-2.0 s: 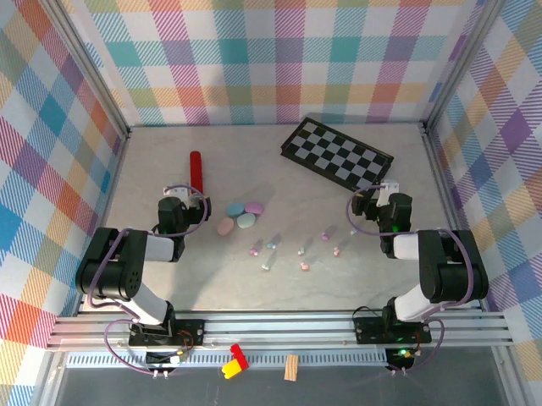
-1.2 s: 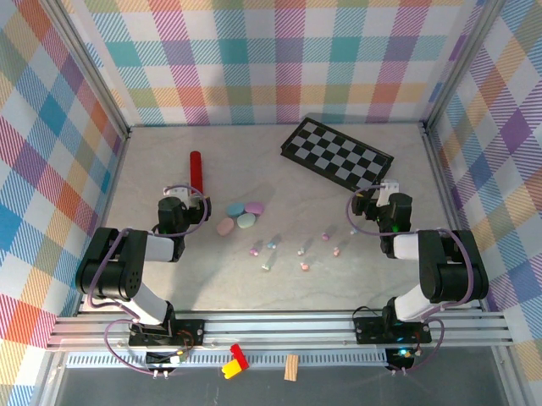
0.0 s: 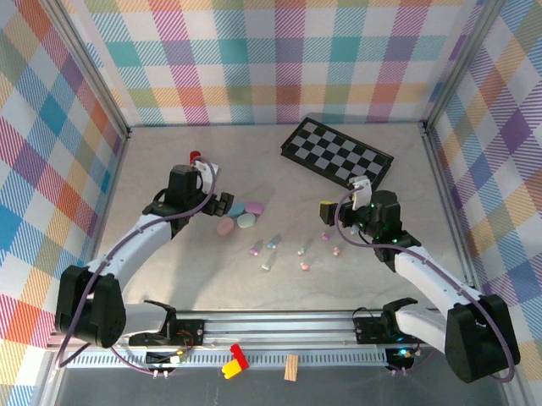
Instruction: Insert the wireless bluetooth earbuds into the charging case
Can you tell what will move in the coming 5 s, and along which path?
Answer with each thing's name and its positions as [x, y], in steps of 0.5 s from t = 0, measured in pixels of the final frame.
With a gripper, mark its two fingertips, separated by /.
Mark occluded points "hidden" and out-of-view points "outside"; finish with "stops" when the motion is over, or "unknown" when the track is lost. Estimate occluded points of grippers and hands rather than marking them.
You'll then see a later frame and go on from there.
pink charging case: [225, 226] hidden hidden hidden hidden [276, 222] [286, 222] [291, 221] [294, 212] [306, 188] [307, 179]
robot's left gripper: [199, 185]/[227, 196] [211, 222]/[230, 233] [216, 226]/[230, 234] [220, 227]/[230, 233] [229, 215]/[238, 222] [272, 216]/[278, 227] [287, 220]/[291, 232] [291, 219]/[295, 232] [287, 197]/[301, 221] [284, 188]/[303, 212] [297, 183]/[309, 205]
robot's right gripper: [323, 202]/[348, 195] [315, 208]/[339, 203] [315, 208]/[338, 203] [316, 207]/[339, 203] [305, 204]/[321, 210] [302, 211]/[308, 217] [295, 218]/[302, 225] [295, 221]/[299, 225] [300, 207]/[303, 211] [310, 187]/[311, 192] [313, 178]/[312, 182]

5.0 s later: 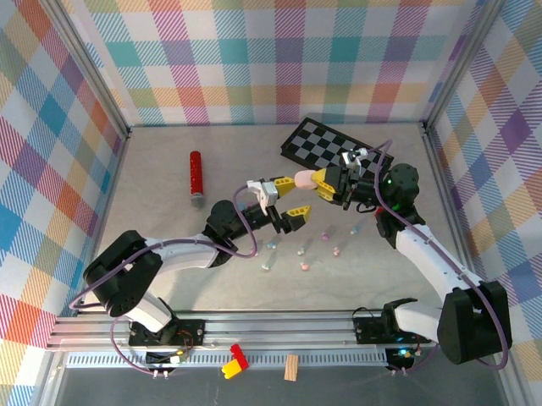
robot's left gripper: [298, 183]/[309, 205] [305, 179]/[312, 200] [307, 181]/[313, 199] [307, 180]/[313, 198] [307, 180]/[313, 197] [309, 180]/[314, 198] stops

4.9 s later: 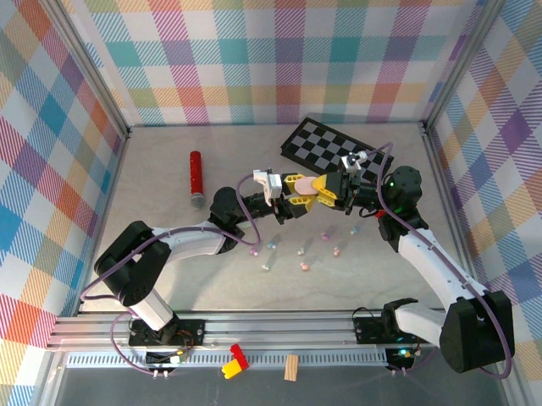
pink charging case: [307, 186] [302, 190] [298, 194] [292, 195] [286, 196] [285, 197] [279, 198] [271, 200] [268, 200] [265, 200] [262, 199]
robot's left gripper: [311, 182]/[315, 196] [311, 184]/[314, 195] [304, 191]/[307, 202] [292, 195]/[295, 205] [290, 195]/[292, 205] [290, 198]/[292, 208] [284, 201]/[286, 211] [272, 205]/[275, 215] [269, 203]/[272, 213] stops
robot's right gripper: [314, 184]/[313, 189] [315, 183]/[313, 194] [320, 183]/[333, 187] [308, 213]/[329, 194] [296, 203]/[319, 182] [295, 187]/[320, 171] [308, 187]/[336, 174] [331, 233]/[350, 241] [325, 253]/[334, 265] [308, 261]/[317, 273] [306, 259]/[315, 270]

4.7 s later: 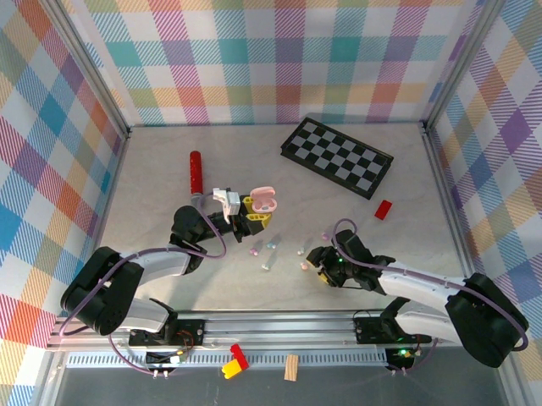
robot's right gripper: [307, 261]/[317, 273] [307, 254]/[316, 265] [298, 258]/[307, 268] [295, 256]/[304, 266] [294, 258]/[302, 267] [298, 263]/[301, 267] [301, 260]/[304, 262] [311, 260]/[315, 261] [313, 259]/[318, 260] [308, 258]/[313, 259] [294, 225]/[298, 226]

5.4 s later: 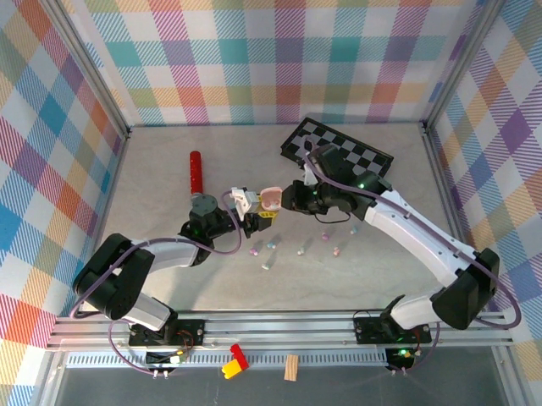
pink charging case: [272, 200] [275, 201] [276, 202] [276, 202] [273, 200] [270, 198] [269, 199] [268, 197] [269, 195] [258, 189] [239, 181]
pink earbud: hidden hidden hidden hidden hidden [266, 203] [265, 204] [264, 202] [265, 200] [255, 195] [236, 187]
robot's left gripper: [273, 202]/[278, 212] [278, 204]/[282, 213] [278, 206]/[282, 216] [278, 206]/[282, 216] [277, 200]/[281, 210] [271, 200]/[275, 210] [270, 200]/[274, 211] [270, 199]/[274, 209] [271, 198]/[275, 208] [260, 192]/[265, 201] [240, 183]/[246, 191]
robot's right gripper: [282, 204]/[287, 205] [276, 206]/[280, 207] [273, 207]/[278, 208] [270, 206]/[278, 208] [289, 207]/[299, 210] [339, 238]/[350, 247] [330, 232]/[340, 240] [328, 240]/[338, 247] [322, 250]/[333, 258] [323, 248]/[337, 254] [322, 252]/[337, 249]

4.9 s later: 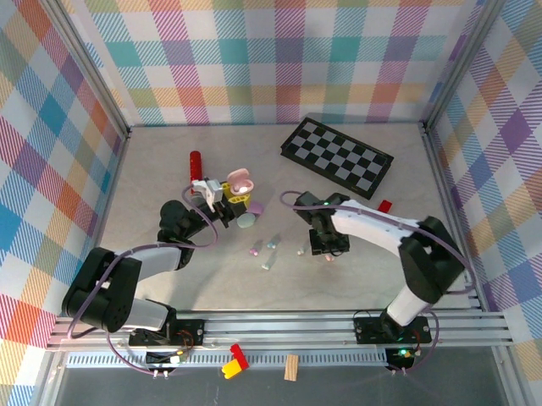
pink charging case: [240, 182] [233, 178] [233, 178] [233, 178] [233, 178] [234, 179] [243, 182] [269, 195] [284, 205] stops
pink earbud: [237, 188] [230, 184] [230, 184] [230, 184] [230, 184] [231, 185] [240, 188] [265, 200] [279, 209] stops
pink earbud: [330, 257] [330, 257] [331, 258] [331, 258] [331, 258] [331, 259] hidden hidden [289, 206] stops
robot's left gripper: [243, 185]/[249, 193] [236, 181]/[242, 189] [236, 181]/[242, 188] [236, 181]/[242, 188] [236, 181]/[242, 189] [237, 182]/[242, 190] [245, 186]/[250, 194] [272, 199]/[275, 209] [286, 208]/[288, 219] stops
robot's right gripper: [321, 251]/[338, 249] [326, 254]/[337, 249] [325, 258]/[335, 252] [326, 258]/[333, 254] [329, 260]/[336, 256] [331, 259]/[335, 256] [314, 241]/[320, 239] [298, 210]/[303, 210] [292, 206]/[296, 206] stops

